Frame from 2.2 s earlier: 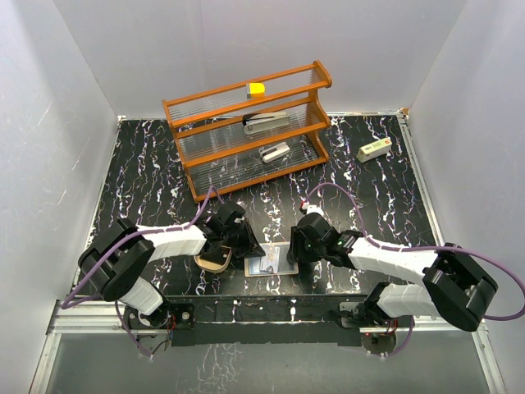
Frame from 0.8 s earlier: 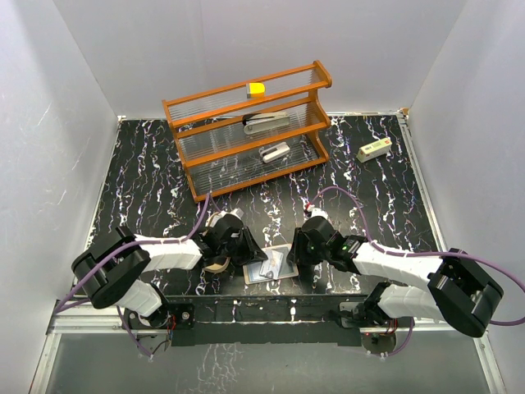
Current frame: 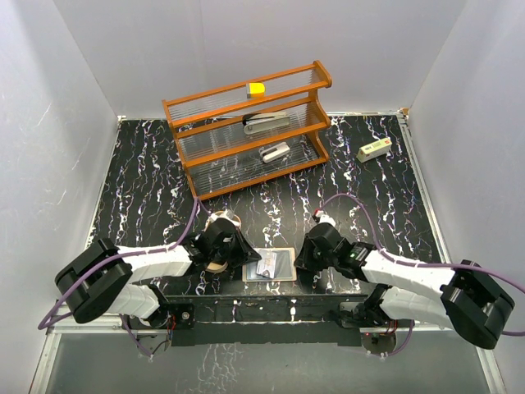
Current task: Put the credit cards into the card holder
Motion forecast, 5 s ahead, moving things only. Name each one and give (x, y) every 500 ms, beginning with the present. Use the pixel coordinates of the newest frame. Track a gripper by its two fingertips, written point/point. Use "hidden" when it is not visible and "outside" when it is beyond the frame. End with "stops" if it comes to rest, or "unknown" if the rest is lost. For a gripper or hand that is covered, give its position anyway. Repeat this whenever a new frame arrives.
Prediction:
white printed credit card: (267, 263) (265, 262) (264, 261) (265, 260) (267, 260) (268, 261) (270, 261) (277, 262) (281, 260) (287, 259) (289, 259)
robot's left gripper: (259, 257)/(260, 256) (259, 253)/(260, 252) (261, 253)/(262, 252) (254, 250)/(255, 250) (259, 252)/(260, 252) (257, 256)/(259, 256) (260, 256)/(262, 256) (268, 256)/(270, 256) (272, 255)/(279, 254) (253, 252)/(271, 250) (249, 248)/(267, 244)
robot's right gripper: (295, 262)/(298, 263) (294, 262)/(296, 263) (295, 263)/(298, 264) (293, 262)/(296, 263) (294, 261)/(297, 263) (295, 261)/(297, 262) (294, 260)/(297, 262) (294, 260)/(296, 262) (297, 256)/(300, 257) (302, 247)/(309, 249) (285, 245)/(290, 247)

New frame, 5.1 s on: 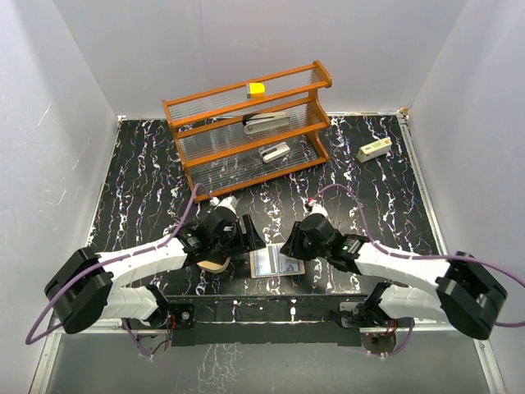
tan card holder with clear sleeves: (277, 260) (277, 260) (276, 261) (275, 262) (270, 262) stops
white printed credit card: (289, 259) (289, 260) (287, 261) (286, 261) (282, 262) stops
robot's left gripper: (247, 249)/(265, 244) (249, 248)/(265, 242) (253, 251)/(268, 245) (254, 252)/(269, 246) (261, 251)/(274, 244) (272, 255)/(284, 248) (269, 250)/(284, 245) (224, 232)/(242, 223) (180, 232)/(196, 218) (172, 237)/(185, 219) (170, 237)/(180, 218)
robot's right gripper: (281, 250)/(286, 251) (271, 256)/(276, 256) (273, 260)/(275, 260) (272, 260)/(274, 260) (270, 259)/(272, 259) (273, 252)/(278, 252) (291, 241)/(302, 241) (282, 229)/(294, 226) (238, 226)/(252, 215) (214, 237)/(225, 221) (220, 240)/(229, 224)

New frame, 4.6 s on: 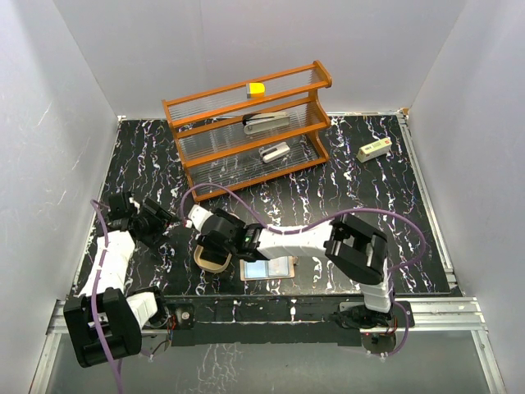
grey credit card with black stripe: hidden hidden hidden (224, 227) (224, 227) hidden (253, 215) (254, 221) (261, 239) (270, 253) (273, 257)
robot's left gripper: (169, 238)/(180, 219) (170, 237)/(180, 218) (170, 236)/(180, 217) (173, 236)/(183, 218) (173, 235)/(183, 217) (177, 225)/(187, 209) (192, 216)/(196, 207) (219, 221)/(222, 214) (226, 234)/(229, 231) (237, 242)/(239, 242) (245, 253)/(246, 253)
robot's right gripper: (218, 240)/(228, 223) (221, 240)/(229, 225) (221, 240)/(228, 228) (223, 240)/(228, 232) (223, 237)/(225, 234) (232, 229)/(234, 227) (249, 214)/(252, 213) (254, 223)/(255, 223) (267, 245)/(268, 245) (272, 256)/(274, 256) (275, 258)/(277, 259)

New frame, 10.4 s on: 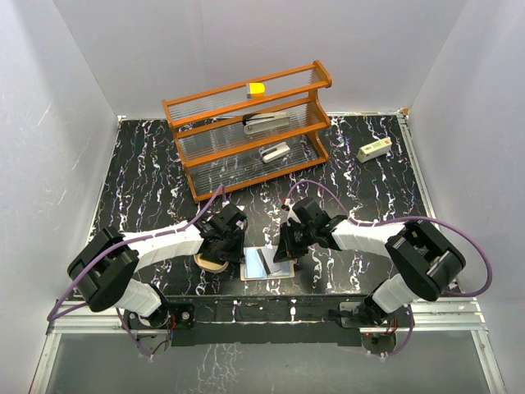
grey credit card with black stripe: (269, 260) (268, 259) (269, 260) (268, 261) (266, 262) (265, 261) (262, 261) stops
robot's left gripper: (243, 260)/(244, 260) (243, 260)/(244, 260) (243, 260)/(244, 260) (243, 260)/(244, 260) (243, 260)/(244, 260) (243, 260)/(244, 260) (243, 260)/(245, 260) (244, 260)/(246, 260) (245, 261)/(246, 260) (243, 260)/(246, 260) (228, 238)/(241, 236)
robot's right gripper: (275, 259)/(277, 259) (274, 259)/(276, 259) (274, 261)/(276, 262) (274, 263)/(275, 264) (267, 264)/(271, 266) (268, 256)/(278, 258) (260, 256)/(270, 257) (257, 259)/(267, 261) (256, 259)/(266, 261) (257, 260)/(266, 262) (260, 252)/(270, 251)

